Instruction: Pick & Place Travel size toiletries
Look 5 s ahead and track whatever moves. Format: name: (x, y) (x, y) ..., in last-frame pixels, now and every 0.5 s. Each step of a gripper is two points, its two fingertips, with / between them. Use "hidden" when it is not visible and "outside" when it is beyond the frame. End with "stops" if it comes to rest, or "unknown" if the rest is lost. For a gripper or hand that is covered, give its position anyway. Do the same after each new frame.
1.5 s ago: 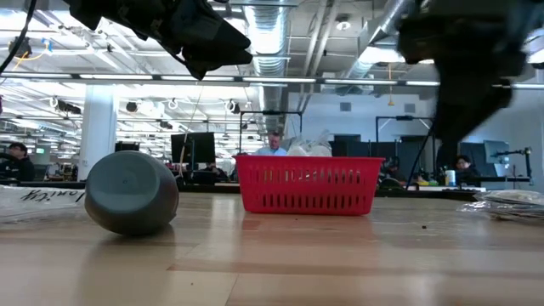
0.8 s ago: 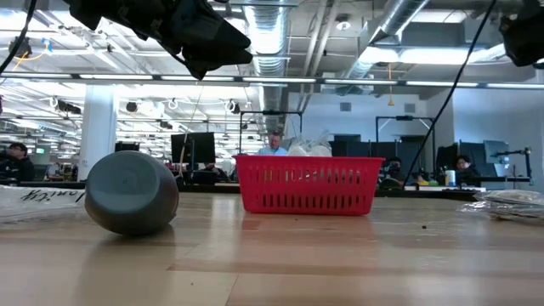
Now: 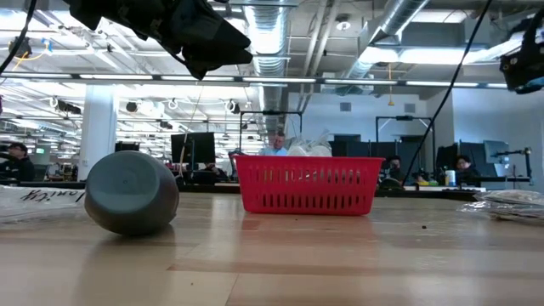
dark toiletry in clear wrapper: (527, 210) (528, 209) (528, 209) (522, 199) (505, 175) (488, 151) (413, 112) (325, 63) (290, 30) (283, 17) (283, 15)
robot's left gripper: (252, 59)/(249, 46) (251, 60)/(249, 47) (251, 61)/(248, 48) (250, 61)/(248, 49) (250, 61)/(248, 49) (251, 61)/(248, 49) (251, 60)/(249, 48) (256, 57)/(255, 45) (271, 31)/(271, 17) (274, 7)/outside outside
robot's right gripper: outside outside outside outside outside outside (433, 107)/(433, 107) (338, 71)/(338, 71) (303, 32)/(303, 32) (297, 24)/(297, 24) (298, 25)/(298, 26)

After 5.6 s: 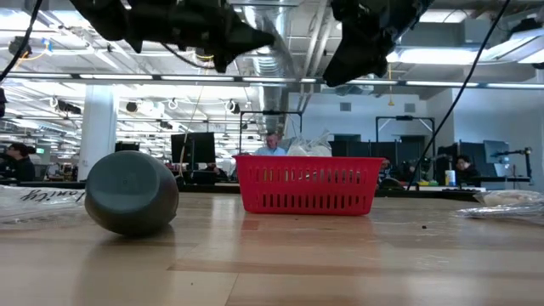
dark toiletry in clear wrapper: (274, 53) (280, 108) (280, 134) (280, 146) (280, 158) (279, 171) (279, 175) hidden hidden hidden hidden
robot's left gripper: (273, 41)/(273, 41) (275, 100)/(275, 100) (284, 126)/(284, 126) (286, 137)/(286, 137) (285, 143)/(288, 142) (281, 147)/(290, 141) (282, 146)/(291, 140) (271, 131)/(277, 122) (259, 119)/(259, 107) (259, 117)/(259, 105) (259, 116)/(260, 103)
robot's right gripper: (324, 80)/(326, 85) (326, 78)/(329, 84) (327, 74)/(330, 80) (326, 73)/(328, 79) (326, 74)/(328, 79) (326, 74)/(328, 80) (331, 79)/(334, 85) (409, 126)/(414, 127) (520, 155)/(521, 152) outside outside

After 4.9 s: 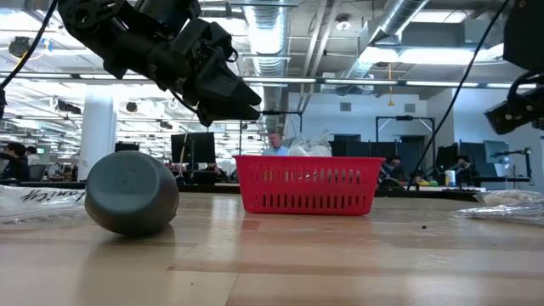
bag of cotton balls: (513, 201) (513, 201) (511, 200) (510, 193) (493, 177) (407, 137) (325, 78) (301, 83) (299, 107) (298, 132) (296, 152)
robot's left gripper: (259, 116)/(260, 103) (260, 116)/(260, 102) (260, 115)/(261, 102) (260, 115)/(260, 102) (260, 115)/(260, 102) (260, 115)/(261, 102) (260, 115)/(261, 103) (245, 125)/(247, 120) (231, 108)/(233, 101) (225, 112)/(227, 107) (225, 113)/(227, 107)
robot's right gripper: outside outside outside outside (500, 158)/(500, 158) (415, 99)/(415, 99) (338, 35)/(338, 35) (309, 50)/(309, 50) (295, 94)/(295, 94) (299, 117)/(299, 117) (306, 138)/(306, 138)

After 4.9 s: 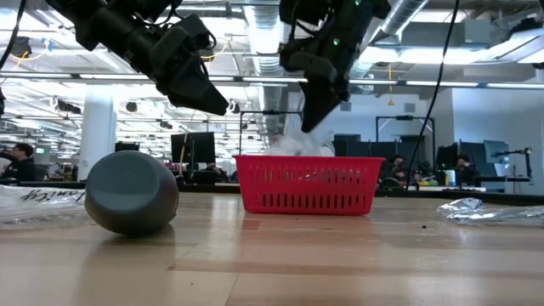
white Vanity Pack bag: (41, 204) (41, 204) (41, 204) (41, 204) (41, 204) (41, 204) (39, 203) (43, 200) (123, 153) (190, 96) (219, 62)
robot's left gripper: (225, 113)/(227, 107) (225, 113)/(227, 107) (225, 113)/(226, 108) (220, 115)/(219, 103) (159, 136)/(142, 119) (120, 197)/(94, 189) (95, 212)/(76, 207) (87, 204)/(87, 204) (139, 118)/(139, 118) (185, 64)/(185, 64) (205, 42)/(205, 42)
robot's right gripper: (304, 133)/(304, 133) (302, 138)/(302, 138) (300, 138)/(303, 138) (298, 123)/(305, 125) (293, 99)/(297, 103) (283, 82)/(287, 89) (280, 79)/(283, 86) (280, 80)/(283, 86) (280, 79)/(283, 85) (264, 65)/(269, 73) (250, 50)/(258, 64)

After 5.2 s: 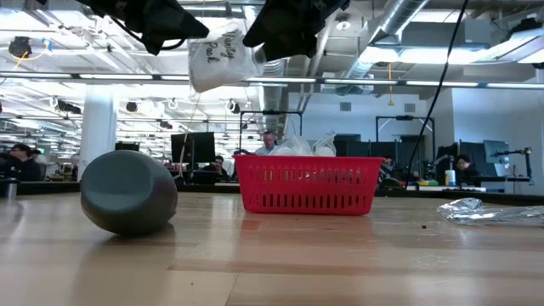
white Vanity Pack bag: (224, 55) (224, 56) (226, 61) (260, 93) (283, 127) (285, 143) (285, 150) stops
robot's left gripper: (208, 34)/(208, 34) (209, 32)/(209, 32) (209, 33)/(209, 33) (207, 44)/(208, 38) (207, 45)/(207, 38) (206, 46)/(207, 39) (206, 46)/(207, 40) (205, 47)/(206, 41) (205, 43)/(203, 35) (197, 47)/(190, 35) (201, 67)/(194, 57)
robot's right gripper: (245, 48)/(254, 63) (247, 55)/(247, 56) (248, 57)/(248, 57) (274, 89)/(274, 89) (296, 121)/(296, 121) (299, 139)/(299, 139) (294, 143)/(294, 144) (292, 138)/(297, 144) (315, 86)/(316, 102) (431, 104)/(415, 119) (475, 122)/(459, 131)

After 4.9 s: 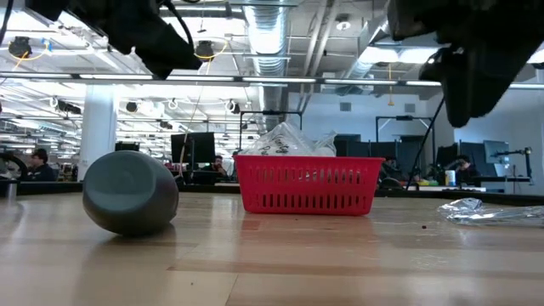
thin clear toiletry packet: (501, 216) (501, 216) (501, 216) (501, 216) (501, 216) (499, 215) (459, 169) (385, 89) (349, 97) (320, 120) (307, 135)
robot's left gripper: (201, 66)/(194, 57) (204, 62)/(197, 52) (205, 59)/(199, 49) (205, 59)/(199, 48) (205, 58)/(199, 48) (205, 58)/(199, 48) (212, 58)/(207, 48) (219, 54)/(216, 47) (228, 63)/(228, 58) (230, 71)/(231, 67) (231, 72)/(233, 68)
robot's right gripper: (473, 119)/(456, 129) (506, 167)/(487, 165) (518, 210)/(495, 198) (528, 197)/(505, 189) outside/(528, 220) outside/(542, 238) (498, 179)/(494, 180) (405, 98)/(404, 101) (363, 110)/(363, 111) (326, 129)/(327, 130) (305, 150)/(306, 150)

